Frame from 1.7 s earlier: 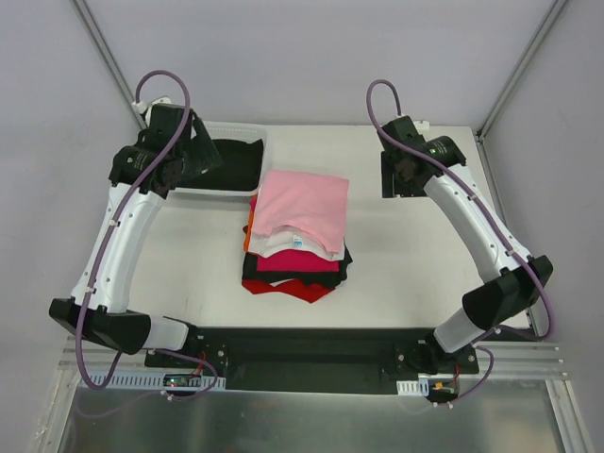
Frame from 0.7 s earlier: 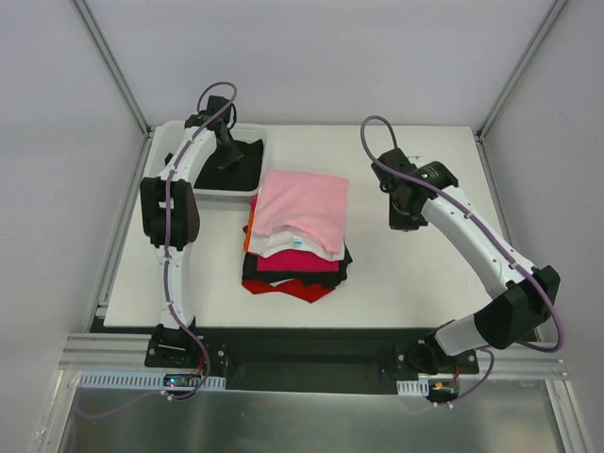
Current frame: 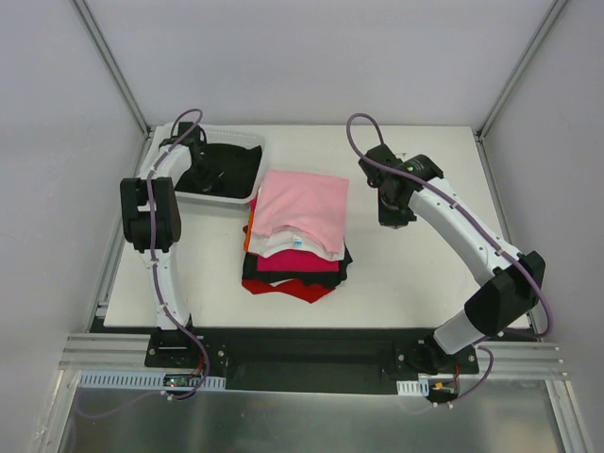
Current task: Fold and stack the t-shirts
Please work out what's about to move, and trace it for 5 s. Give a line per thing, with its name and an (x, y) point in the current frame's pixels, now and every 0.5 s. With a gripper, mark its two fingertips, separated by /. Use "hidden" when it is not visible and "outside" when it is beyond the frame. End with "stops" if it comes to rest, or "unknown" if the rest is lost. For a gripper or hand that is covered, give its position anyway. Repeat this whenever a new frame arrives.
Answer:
white plastic basket: (205, 164) (179, 182) (163, 193) (164, 190) (169, 182) (173, 174) (174, 172) (171, 167) (165, 158) (160, 149) (158, 146)
black t-shirt: (216, 170) (187, 190) (170, 203) (174, 200) (176, 197) (179, 186) (178, 182) (175, 177) (170, 168) (166, 159) (164, 157)
navy t-shirt: hidden hidden (166, 187) (161, 182) (167, 170) hidden (177, 172) (175, 167) (172, 158) (168, 150) (166, 147)
robot's left gripper: (220, 193)/(220, 192) (153, 215)/(154, 215) (138, 206)/(139, 206) (217, 216)/(218, 215) (207, 254)/(208, 254) (192, 202)/(217, 192) (198, 234)/(231, 224) (219, 241)/(219, 240) (196, 217)/(197, 217) (167, 215)/(168, 215) (163, 201)/(164, 201)
robot's right gripper: (396, 225)/(396, 225) (391, 219)/(391, 219) (391, 217)/(391, 217) (387, 216)/(387, 216) (389, 218)/(389, 218) (389, 218)/(389, 218) (391, 221)/(391, 221) (391, 223)/(391, 223) (393, 223)/(393, 223) (394, 224)/(394, 224) (397, 227)/(397, 227)

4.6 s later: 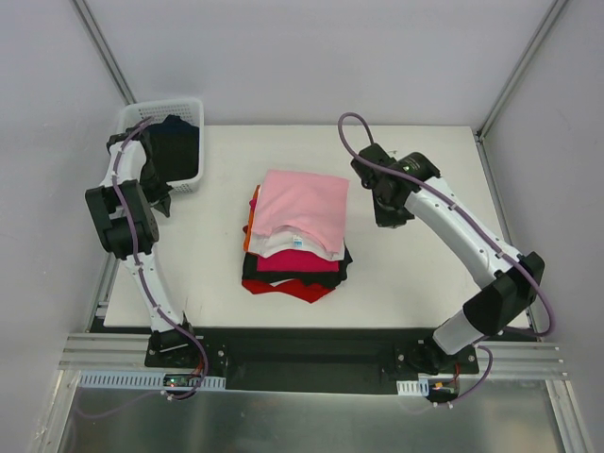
white plastic basket: (159, 146) (158, 146) (158, 146) (155, 146) (145, 152) (147, 152) (152, 151) stops
black t-shirt: (164, 157) (164, 157) (163, 157) (160, 158) (148, 163) (151, 163) (157, 162) stops
navy t-shirt: (167, 147) (165, 148) (164, 148) (161, 149) (154, 154) (156, 154) hidden (160, 154) stops
robot's left gripper: (165, 215)/(166, 215) (172, 183)/(173, 183) (230, 168)/(230, 168) (230, 180)/(231, 180) (195, 190)/(195, 190) (201, 183)/(230, 176) (166, 138)/(201, 126) (141, 153)/(172, 141) (149, 162)/(176, 147) (152, 186)/(175, 168) (165, 178)/(166, 177)
robot's right gripper: (395, 225)/(395, 225) (396, 227)/(396, 227) (394, 229)/(394, 229) (396, 230)/(396, 230) (397, 232)/(397, 232) (399, 233)/(399, 233) (387, 234)/(387, 234) (373, 257)/(373, 257) (362, 258)/(362, 258) (364, 265)/(364, 265) (367, 267)/(367, 267)

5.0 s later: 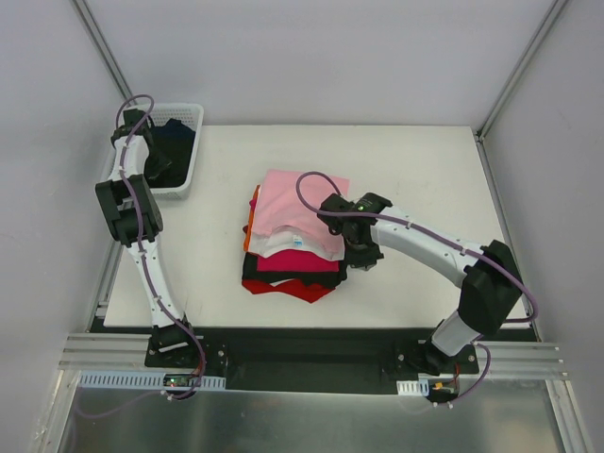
black t-shirt: (157, 162) (160, 163) (179, 168) (178, 187) (170, 207) (175, 240) (185, 277) (195, 288) stops
robot's left gripper: (165, 178)/(166, 177) (160, 170)/(161, 169) (163, 136)/(165, 135) (173, 170)/(175, 170) (160, 210)/(162, 209) (160, 232)/(161, 231) (179, 287)/(181, 286) (160, 264)/(189, 236) (170, 247)/(197, 219) (195, 222)/(223, 202) (212, 205)/(222, 198)
robot's right gripper: (366, 267)/(366, 267) (364, 258)/(364, 258) (365, 256)/(365, 256) (364, 265)/(364, 265) (387, 279)/(387, 279) (382, 275)/(382, 275) (379, 274)/(379, 274) (386, 266)/(389, 265) (307, 208)/(307, 208) (356, 196)/(357, 196) (374, 220)/(374, 220)

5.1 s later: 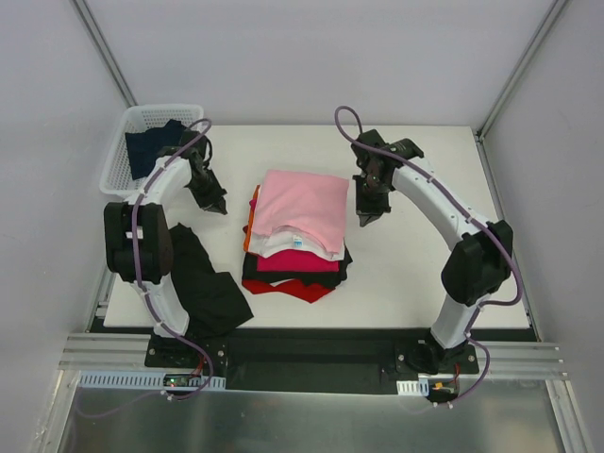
pink-topped stack of folded t-shirts: (297, 235) (297, 235) (297, 235) (305, 237) (328, 243) (350, 252) (369, 260) (393, 265) (417, 269) (429, 272) (429, 272)
robot's left gripper: (225, 212)/(226, 211) (230, 226)/(231, 225) (231, 240)/(232, 240) (252, 239)/(253, 239) (282, 239)/(283, 239) (301, 248)/(302, 248) (319, 259)/(320, 259) (352, 282)/(353, 282) (340, 287)/(371, 275) (311, 263)/(344, 253) (235, 251)/(256, 237)
robot's right gripper: (362, 224)/(362, 224) (320, 227)/(320, 227) (324, 248)/(324, 248) (354, 236)/(354, 236) (368, 246)/(368, 246) (376, 256)/(376, 256) (390, 280)/(390, 280) (402, 295)/(402, 295) (399, 302)/(410, 301) (391, 293)/(391, 293) (347, 284)/(347, 284)

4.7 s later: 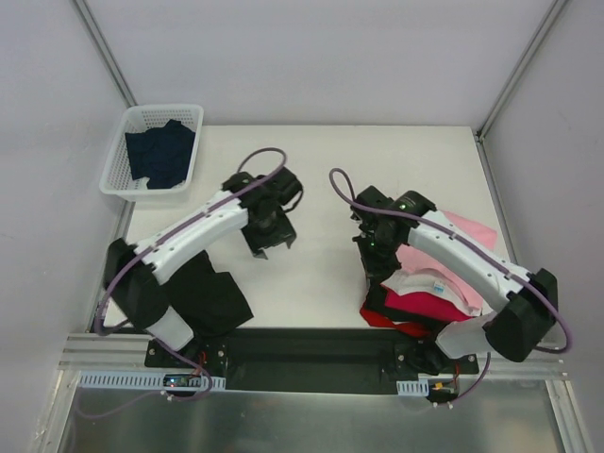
pink-topped stack of folded t-shirts: (429, 272) (429, 272) (429, 272) (432, 272) (439, 273) (450, 277) (465, 282) (476, 284) stops
robot's left gripper: (267, 256)/(288, 246) (233, 252)/(255, 238) (232, 258)/(255, 246) (230, 258)/(254, 245) (231, 257)/(256, 244) (233, 255)/(257, 242) stops
robot's right gripper: (369, 287)/(369, 287) (337, 290)/(337, 290) (345, 304)/(345, 304) (357, 305)/(357, 305) (375, 303)/(375, 303) (390, 318)/(390, 318) (402, 319)/(402, 319) (412, 315)/(412, 315) (399, 295)/(399, 295) (401, 237)/(401, 237) (452, 257)/(452, 257)

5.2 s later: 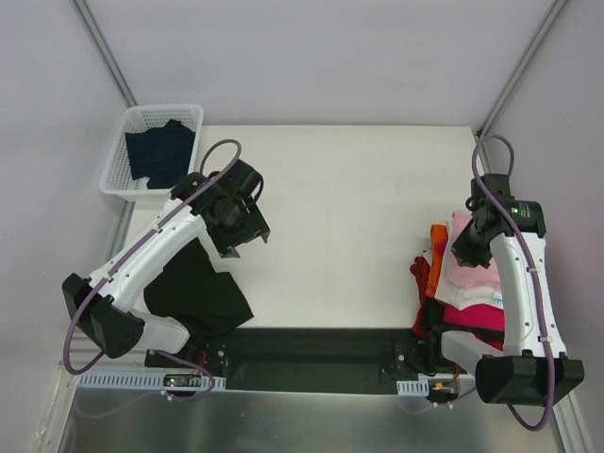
pink-topped stack of folded t-shirts: (478, 284) (478, 284) (478, 284) (478, 284) (478, 284) (478, 284) (478, 284) (478, 284) (479, 281) (482, 276) (484, 271)
robot's left gripper: (239, 253)/(264, 240) (244, 247)/(270, 236) (289, 243)/(321, 233) (345, 252)/(376, 246) (337, 256)/(368, 250) (311, 235)/(340, 223) (288, 229)/(315, 215) (278, 215)/(304, 201) (260, 243)/(286, 228) (255, 257)/(282, 242) (259, 249)/(285, 234)
robot's right gripper: (463, 263)/(463, 263) (457, 254)/(457, 254) (437, 236)/(439, 238) (424, 269)/(425, 270) (432, 233)/(432, 233) (463, 248)/(463, 248) (491, 269)/(491, 269) (467, 286)/(467, 286) (437, 310)/(437, 310) (440, 300)/(440, 300) (447, 283)/(447, 283)

